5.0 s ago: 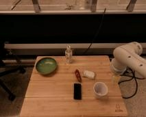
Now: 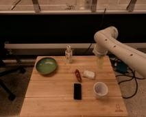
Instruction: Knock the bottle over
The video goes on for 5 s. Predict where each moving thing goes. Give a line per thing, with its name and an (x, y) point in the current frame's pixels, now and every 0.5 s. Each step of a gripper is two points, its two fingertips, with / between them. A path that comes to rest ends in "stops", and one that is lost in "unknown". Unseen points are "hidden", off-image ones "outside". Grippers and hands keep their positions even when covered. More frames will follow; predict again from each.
robot's right gripper: (98, 68)/(93, 54) (96, 67)/(90, 54) (94, 66)/(88, 53) (92, 65)/(86, 52) (91, 64)/(86, 51) (91, 64)/(85, 51) (90, 63)/(84, 50) (88, 60)/(84, 52) (84, 55)/(84, 54) (79, 52)/(78, 51) (74, 50)/(74, 49)

